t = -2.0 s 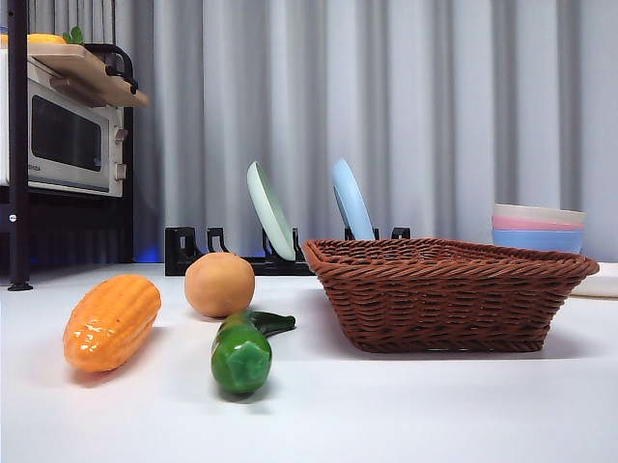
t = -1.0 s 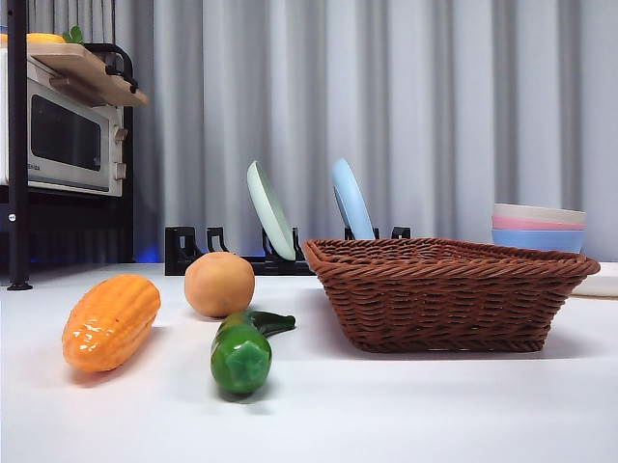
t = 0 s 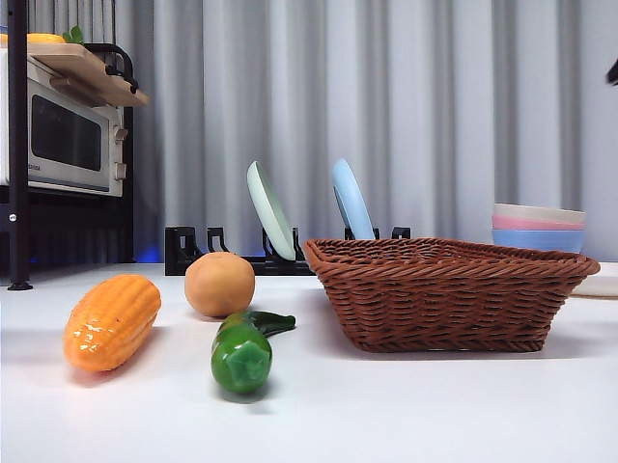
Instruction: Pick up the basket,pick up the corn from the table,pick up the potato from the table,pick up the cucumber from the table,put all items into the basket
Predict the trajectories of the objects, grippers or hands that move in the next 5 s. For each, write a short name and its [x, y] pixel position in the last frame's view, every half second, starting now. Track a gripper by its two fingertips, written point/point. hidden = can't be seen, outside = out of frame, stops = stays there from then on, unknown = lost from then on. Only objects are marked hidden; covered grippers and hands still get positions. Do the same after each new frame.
brown wicker basket: [451, 294] [451, 294] [451, 294] [455, 292] [471, 247] [497, 95] [510, 73] [512, 97] [385, 112] [369, 111] [369, 111]
tan potato: [220, 285] [220, 285] [220, 285] [220, 285] [220, 285] [220, 285] [219, 285] [198, 182] [297, 3] [349, 66] [363, 86]
left gripper: outside [0, 53]/[44, 25] [0, 50]/[51, 21] [0, 57]/[46, 29] [29, 90]/[82, 63] [149, 204]/[224, 181] [180, 264]/[251, 258] [163, 183]/[233, 179] [261, 14]/[333, 0] [304, 77]/[395, 65] outside
right gripper: [607, 81]/[616, 125] [560, 98]/[607, 140] [516, 153]/[579, 181] [481, 249]/[538, 258] [502, 214]/[516, 217] [535, 55]/[550, 62] [553, 27]/[568, 36] [550, 54]/[564, 61] [434, 80]/[448, 83] [424, 72]/[438, 76] [423, 73]/[438, 77]

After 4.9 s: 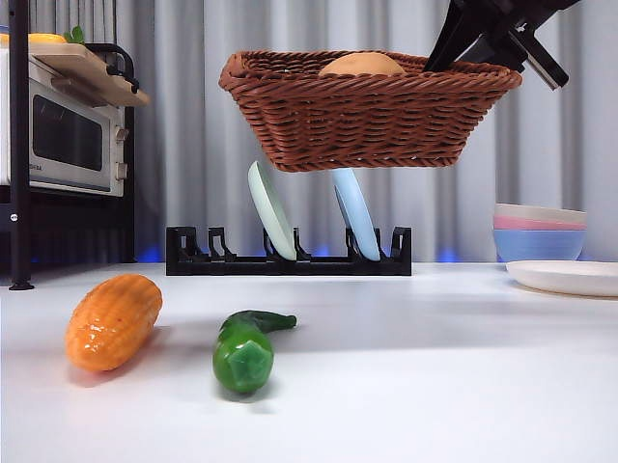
brown wicker basket: [369, 111] [372, 111] [384, 113] [386, 114] [386, 114] [358, 108] [358, 110] [375, 102] [388, 105] [394, 112] [389, 106]
tan potato: [362, 86] [366, 89] [378, 93] [380, 94] [380, 94] [350, 84] [363, 86] [381, 87] [395, 92] [400, 101] [395, 93]
orange-yellow corn cob: [112, 322] [112, 322] [112, 322] [74, 296] hidden [295, 0] [298, 81] [320, 89] [335, 94] [339, 107] [332, 97]
green cucumber: [247, 349] [247, 349] [247, 349] [247, 349] [247, 349] [247, 349] [247, 349] [247, 349] [246, 349] [238, 338] [246, 237]
left gripper: outside outside [55, 333]/[162, 317] [65, 286]/[121, 293] outside outside outside outside [175, 289]/[289, 286] [186, 342]/[265, 357] [145, 246]/[178, 265]
right gripper: [424, 72]/[438, 76] [421, 77]/[437, 80] [430, 82]/[445, 85] [432, 83]/[446, 86] [432, 83]/[446, 86] [409, 71]/[425, 75] [409, 74]/[424, 77] [425, 76]/[439, 79] [438, 80]/[452, 82] stops

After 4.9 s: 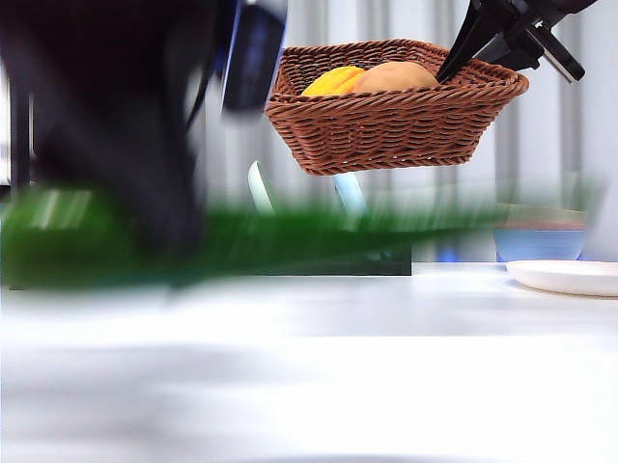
brown wicker basket: [390, 106] [383, 109] [371, 110] [365, 114] [356, 207] [345, 284] [357, 295] stops
tan potato: [396, 94] [389, 92] [378, 90] [374, 93] [370, 184] [359, 258] [371, 274] stops
orange-yellow corn cob: [333, 96] [325, 97] [313, 96] [310, 100] [314, 195] [307, 271] [320, 280] stops
green cucumber: [246, 237] hidden hidden [272, 80] [275, 192] [272, 267] hidden hidden hidden hidden hidden
left gripper: [145, 246]/[178, 265] outside outside [264, 66]/[311, 60] outside outside outside outside outside outside outside
right gripper: [436, 81]/[451, 84] [431, 79]/[446, 82] [422, 77]/[437, 80] [416, 78]/[432, 80] [416, 163]/[432, 167] [412, 233]/[430, 237] [389, 164]/[478, 200] outside [576, 47]/[616, 72] stops

